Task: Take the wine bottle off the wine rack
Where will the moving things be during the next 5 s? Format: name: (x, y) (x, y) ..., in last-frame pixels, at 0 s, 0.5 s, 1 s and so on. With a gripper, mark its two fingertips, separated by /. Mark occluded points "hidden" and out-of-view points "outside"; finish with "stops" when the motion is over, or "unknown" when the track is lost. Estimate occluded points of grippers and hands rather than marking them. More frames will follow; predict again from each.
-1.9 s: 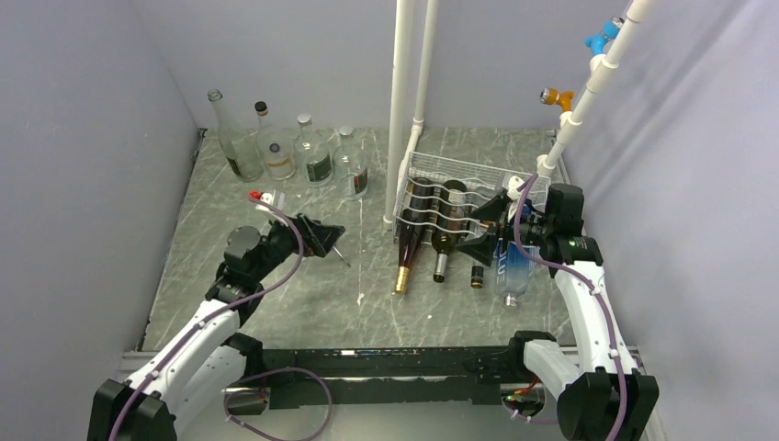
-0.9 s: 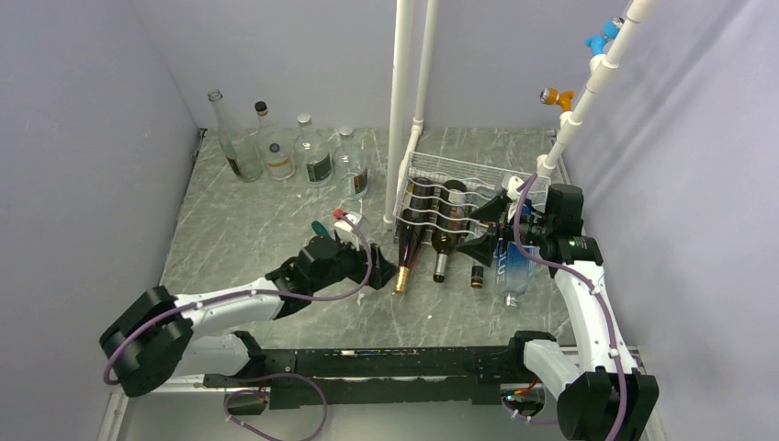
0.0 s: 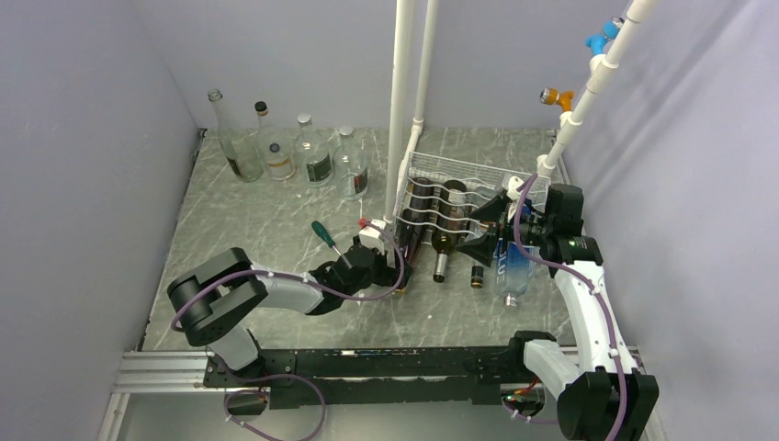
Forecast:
brown bottle with gold foil: (413, 227) (413, 227) (413, 227) (412, 228) (412, 230) (410, 237) (403, 251) (395, 263) (392, 271) (391, 273) (392, 278)
robot's left gripper: (386, 259)/(413, 268) (396, 255)/(420, 262) (400, 256)/(419, 263) (403, 257)/(418, 262) (402, 258)/(415, 261) (394, 270)/(407, 274) (386, 284)/(398, 288) (379, 295)/(391, 300) (375, 301)/(388, 307) (374, 305)/(386, 311) (373, 309)/(385, 315)

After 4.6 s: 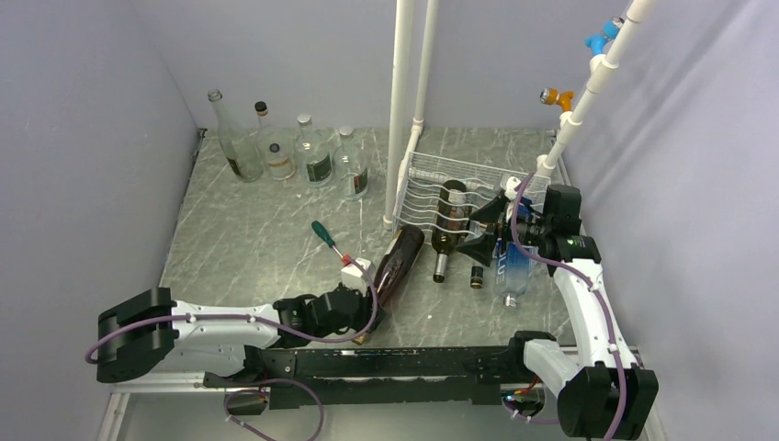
brown bottle with gold foil: (391, 274) (392, 279) (382, 281) (373, 283) (376, 285) (378, 278) (382, 273) stops
robot's left gripper: (374, 306)/(386, 311) (372, 312)/(384, 317) (363, 314)/(375, 320) (349, 309)/(360, 317) (349, 305)/(361, 314) (352, 299)/(364, 305) (355, 295)/(367, 297) (356, 293)/(369, 294) (356, 293)/(368, 293) (353, 291)/(370, 291) (348, 280)/(367, 282)
robot's right gripper: (456, 246)/(469, 217) (456, 246)/(469, 217) (456, 248)/(469, 218) (438, 278)/(434, 240) (415, 283)/(400, 246) (400, 293)/(382, 256) (380, 307)/(361, 270) (370, 301)/(356, 265) (364, 294)/(355, 268) stops

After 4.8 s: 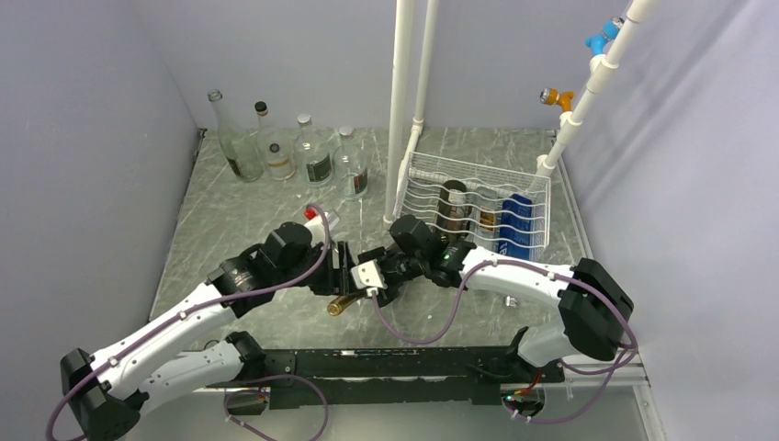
brown bottle with gold foil: (385, 273) (386, 274) (388, 276) (389, 274) (391, 267) (392, 263) (390, 262) (387, 261) (382, 261) (373, 263) (358, 262)
robot's left gripper: (351, 285)/(370, 286) (338, 272)/(358, 278) (320, 249)/(342, 265) (313, 254)/(336, 267) (318, 246)/(340, 258) (330, 246)/(351, 257) (348, 246)/(366, 254) (353, 239)/(360, 241) (350, 238)/(358, 241) (345, 236)/(354, 240) (341, 229)/(351, 234)
robot's right gripper: (364, 296)/(354, 271) (367, 298)/(356, 273) (373, 297)/(364, 272) (372, 291)/(365, 266) (368, 283)/(365, 257) (366, 276)/(366, 251) (365, 273)/(366, 249) (364, 270)/(365, 247) (362, 277)/(361, 246) (373, 273)/(368, 236) (382, 269)/(377, 232)

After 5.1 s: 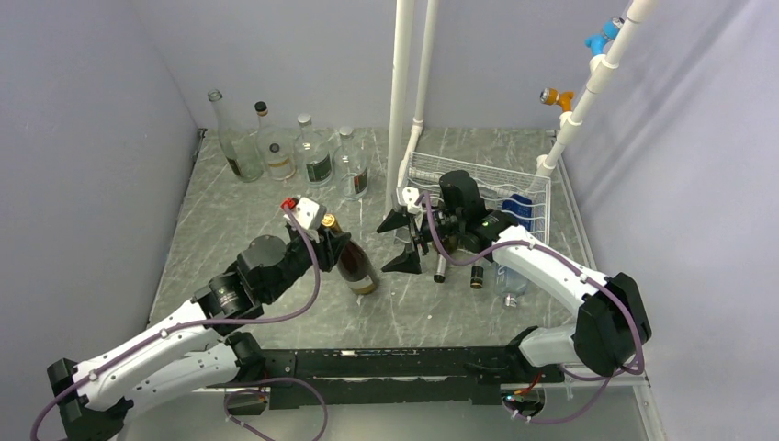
brown bottle with gold foil: (353, 261) (343, 260) (331, 257) (316, 242) (298, 225) (288, 210) (280, 200) (277, 180) (275, 170) stops
robot's left gripper: (339, 226)/(348, 231) (336, 223)/(346, 228) (326, 219)/(335, 224) (307, 205)/(317, 209) (283, 186)/(294, 189) (271, 171)/(281, 172) (264, 162)/(275, 163) (261, 140)/(272, 141) (261, 129)/(271, 129) (258, 130)/(269, 130) (254, 129)/(267, 129)

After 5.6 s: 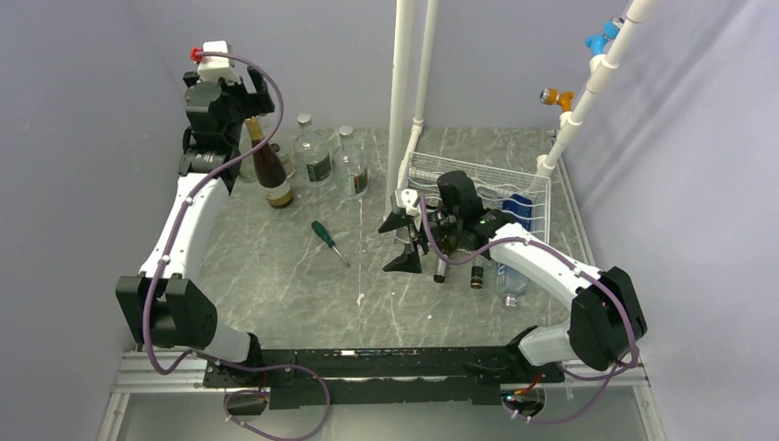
robot's left gripper: (224, 86)/(263, 82) (218, 122)/(258, 116) (251, 179)/(284, 178) (279, 221)/(303, 218) (320, 239)/(339, 246) (343, 256)/(363, 267) (358, 262)/(377, 275) (385, 271)/(406, 284) (406, 264)/(432, 264) (421, 263)/(445, 261) (430, 260)/(449, 257)
robot's right gripper: (383, 268)/(378, 232) (392, 269)/(387, 231) (417, 268)/(408, 229) (439, 258)/(438, 217) (464, 242)/(474, 205) (471, 240)/(484, 206) (475, 237)/(490, 205) (477, 233)/(493, 203) stops

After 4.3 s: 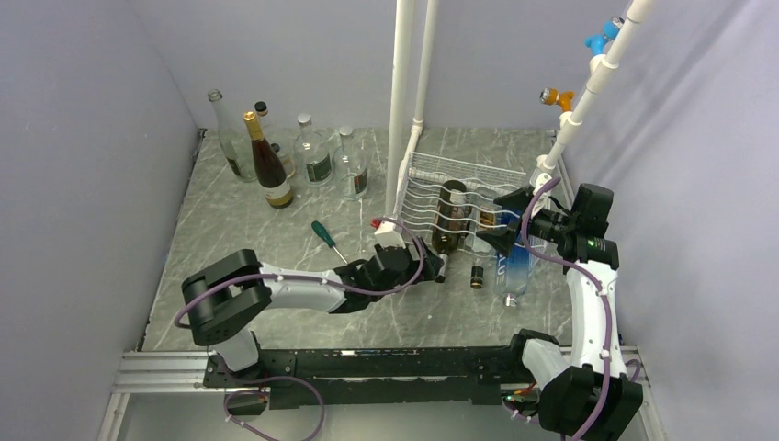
dark green wine bottle: (448, 225) (448, 225) (449, 225) (449, 225) (449, 225) (448, 227) (441, 238) (434, 248) (428, 258) (422, 268) (414, 276)
robot's left gripper: (416, 264)/(441, 261) (427, 261)/(447, 259) (431, 262)/(449, 260) (436, 260)/(453, 259) (442, 260)/(455, 259) (442, 262)/(451, 262) (432, 276)/(440, 276) (424, 285)/(432, 286) (418, 298)/(426, 299) (410, 306)/(417, 307) (401, 313)/(409, 314)

